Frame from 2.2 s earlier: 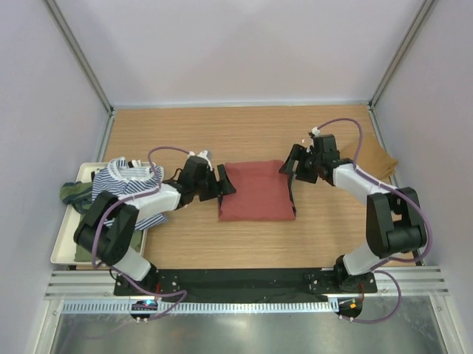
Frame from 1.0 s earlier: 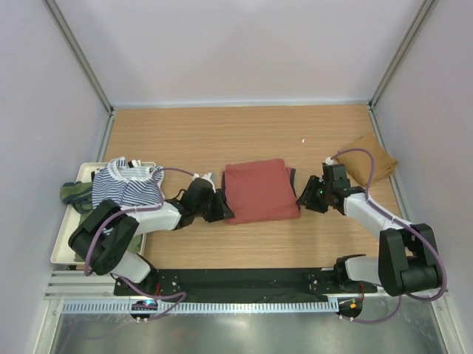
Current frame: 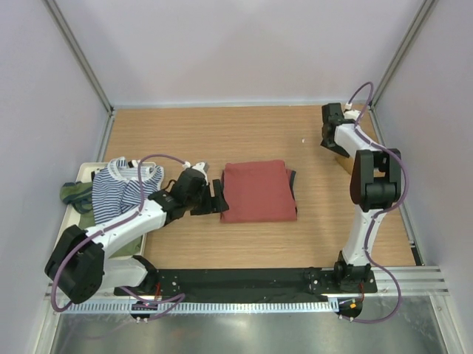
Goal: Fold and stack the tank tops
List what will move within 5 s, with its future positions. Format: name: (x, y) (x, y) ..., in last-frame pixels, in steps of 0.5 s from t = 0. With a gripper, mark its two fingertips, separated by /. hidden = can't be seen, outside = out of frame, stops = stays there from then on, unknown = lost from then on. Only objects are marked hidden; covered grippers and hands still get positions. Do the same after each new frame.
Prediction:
red folded tank top: (259, 192) (259, 192) (258, 192) (256, 191) (246, 189) (237, 187) (232, 187) stops
tan folded tank top: (367, 160) (359, 162) (317, 184) (317, 185) (315, 187) stops
robot's left gripper: (210, 209)/(228, 206) (211, 211)/(228, 209) (222, 205)/(240, 203) (256, 192)/(272, 190) (222, 186)/(238, 180) (261, 175)/(281, 173) (276, 181)/(295, 179) (280, 188)/(298, 185) (285, 193)/(303, 190) (291, 193)/(301, 190) (301, 190)/(302, 190)
robot's right gripper: (333, 149)/(348, 156) (332, 171)/(332, 171) (294, 199)/(313, 203) (314, 172)/(329, 180) (325, 176)/(340, 186) (326, 183)/(342, 195) (324, 186)/(339, 197) (324, 186)/(338, 197) (329, 185)/(344, 196) (327, 187)/(332, 191) (326, 188)/(327, 189)

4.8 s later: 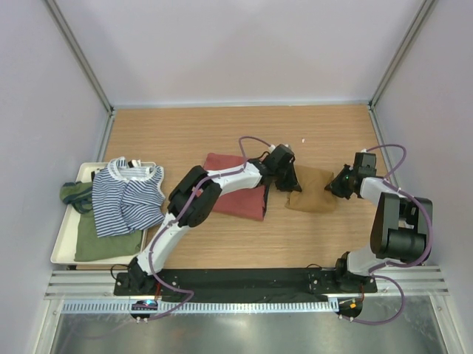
red folded tank top: (232, 187) (232, 187) (232, 187) (232, 187) (232, 187) (232, 187) (232, 187) (232, 187) (232, 187) (248, 179) (327, 164)
tan folded tank top: (312, 190) (311, 185) (303, 178) (270, 172) (239, 174) (231, 182) (232, 185) (232, 185) (232, 185) (250, 177) (328, 161)
robot's left gripper: (300, 191)/(301, 191) (297, 189)/(298, 189) (297, 176)/(297, 176) (261, 166)/(261, 166) (221, 173)/(221, 173) (216, 179)/(217, 179) (213, 187)/(218, 186) (201, 177)/(215, 173) (194, 181)/(209, 177) (192, 183)/(207, 179) (192, 184)/(207, 180)
robot's right gripper: (326, 189)/(328, 190) (325, 180)/(327, 182) (321, 173)/(323, 174) (283, 166)/(284, 167) (248, 173)/(250, 173) (245, 174)/(246, 175) (249, 185)/(257, 188) (247, 182)/(265, 186) (250, 186)/(263, 191) (269, 178)/(271, 179) (346, 169)/(356, 188)

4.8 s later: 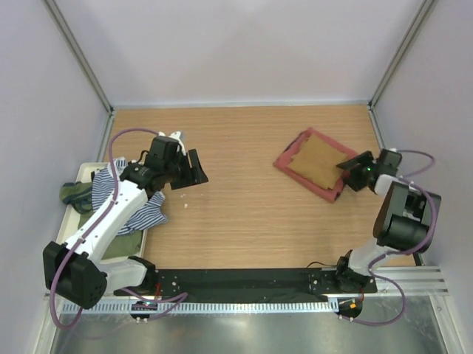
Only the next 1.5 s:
red folded tank top: (316, 164) (345, 162) stops
tan folded tank top: (318, 161) (345, 159) stops
robot's left gripper: (192, 183)/(208, 179) (187, 187)/(203, 183) (181, 205)/(201, 199) (180, 202)/(202, 200)
robot's right gripper: (336, 166)/(342, 178) (370, 153)/(383, 175) (305, 175)/(325, 183) (291, 197)/(312, 201)

